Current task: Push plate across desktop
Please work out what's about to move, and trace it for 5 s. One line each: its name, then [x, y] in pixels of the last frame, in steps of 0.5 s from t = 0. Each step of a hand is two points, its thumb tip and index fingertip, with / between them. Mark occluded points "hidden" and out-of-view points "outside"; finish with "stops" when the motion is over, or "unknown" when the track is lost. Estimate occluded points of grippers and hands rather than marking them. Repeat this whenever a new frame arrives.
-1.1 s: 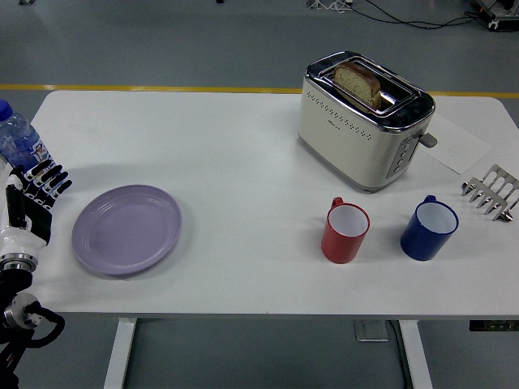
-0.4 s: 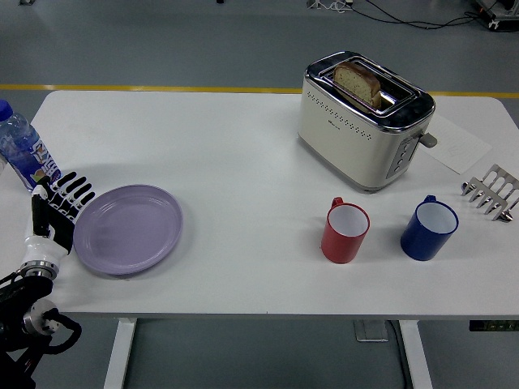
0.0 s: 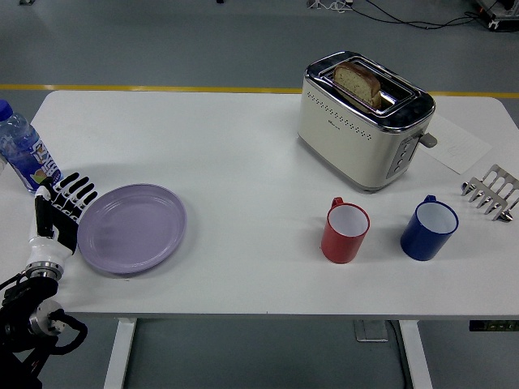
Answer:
purple plate: [132, 229] [140, 227] [156, 224] [174, 221] [194, 219] [213, 220] [230, 226] [236, 230] [244, 231] [250, 231] [251, 231]
black and white robot hand: [48, 180]/[77, 175] [54, 182]/[84, 174] [70, 176]/[98, 171] [91, 175]/[118, 171] [113, 172]/[140, 169] [135, 172]/[161, 170] [155, 175]/[181, 174] [162, 173]/[189, 172] [172, 172]/[199, 171] [179, 173]/[205, 173] [172, 166]/[199, 166]

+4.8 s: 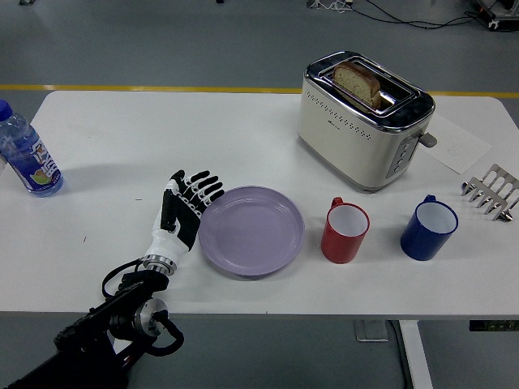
black and white robot hand: [182, 173]/[208, 173] [157, 156]/[184, 156] [88, 140]/[116, 141] [48, 154]/[75, 153] [21, 160]/[49, 158] [12, 161]/[41, 158] [12, 163]/[41, 160] [16, 166]/[45, 163] [27, 172]/[55, 170] [49, 173]/[77, 174] [46, 170]/[75, 173]

